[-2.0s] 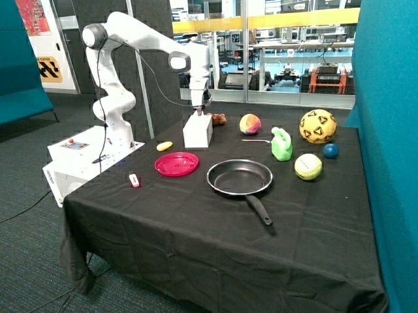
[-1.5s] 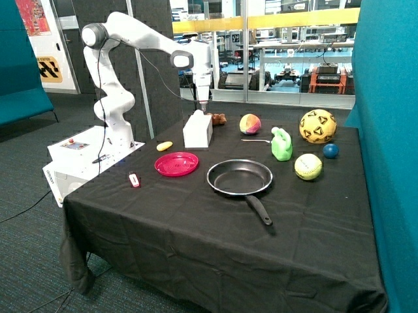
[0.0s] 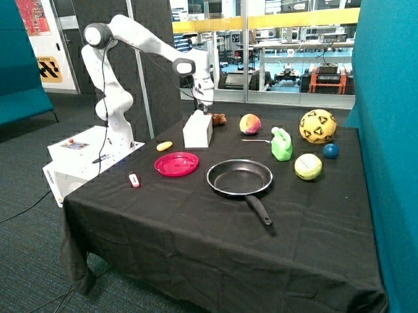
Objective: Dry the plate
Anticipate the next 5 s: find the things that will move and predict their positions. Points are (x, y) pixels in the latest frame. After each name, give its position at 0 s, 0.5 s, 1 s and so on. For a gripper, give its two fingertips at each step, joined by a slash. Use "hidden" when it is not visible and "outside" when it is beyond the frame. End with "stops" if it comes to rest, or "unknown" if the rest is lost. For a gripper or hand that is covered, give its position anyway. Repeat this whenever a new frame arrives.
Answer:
white tissue: (199, 114) (199, 114) (199, 114) (199, 114) (199, 114) (199, 114) (199, 114) (199, 112) (199, 108) (201, 102) (203, 100)
gripper: (205, 111)/(202, 109) (204, 114)/(202, 113) (204, 116)/(202, 114) (204, 118)/(201, 115) (203, 117)/(203, 116) (204, 116)/(204, 116) (203, 114)/(203, 114) (202, 109)/(202, 109) (204, 104)/(203, 104) (206, 97)/(206, 97) (209, 95)/(209, 95)

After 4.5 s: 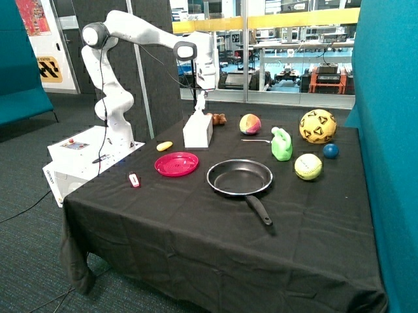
white tissue: (201, 102) (203, 100) (200, 105) (197, 110) (189, 120) (179, 132) (170, 144) (164, 152) (163, 156) (165, 157) (172, 157)
gripper: (206, 97)/(206, 97) (209, 95)/(209, 95) (209, 98)/(209, 98) (204, 105)/(204, 105) (195, 114)/(195, 114) (184, 126)/(185, 126) (174, 139)/(174, 139) (169, 147)/(169, 146) (167, 152)/(167, 152) (172, 154)/(172, 154) (180, 154)/(180, 154)

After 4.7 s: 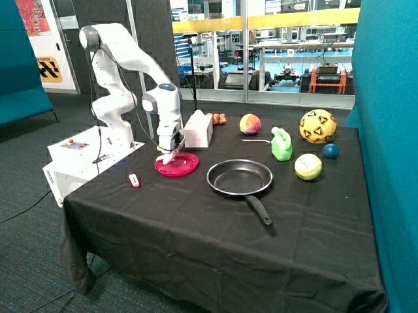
white tissue: (167, 157) (175, 157) (178, 159) (180, 162) (175, 165) (168, 167) (164, 163) (172, 158) (184, 157) (187, 159) (186, 162)
gripper: (175, 154)/(175, 154) (183, 154)/(183, 154) (190, 156)/(190, 156) (191, 160)/(191, 160) (186, 164)/(186, 164) (176, 165)/(176, 165) (172, 160)/(172, 160) (181, 155)/(181, 155) (193, 155)/(193, 155) (199, 156)/(199, 156) (196, 159)/(196, 159)

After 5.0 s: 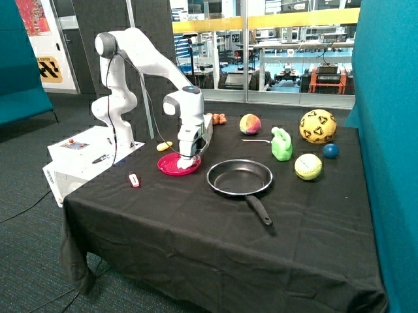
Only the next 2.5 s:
white tissue: (186, 162) (180, 166) (173, 165) (171, 161) (174, 156) (176, 149)
gripper: (196, 159)/(196, 159) (190, 162)/(190, 162) (183, 162)/(183, 162) (179, 158)/(180, 158) (183, 151)/(183, 151) (185, 145)/(185, 145)

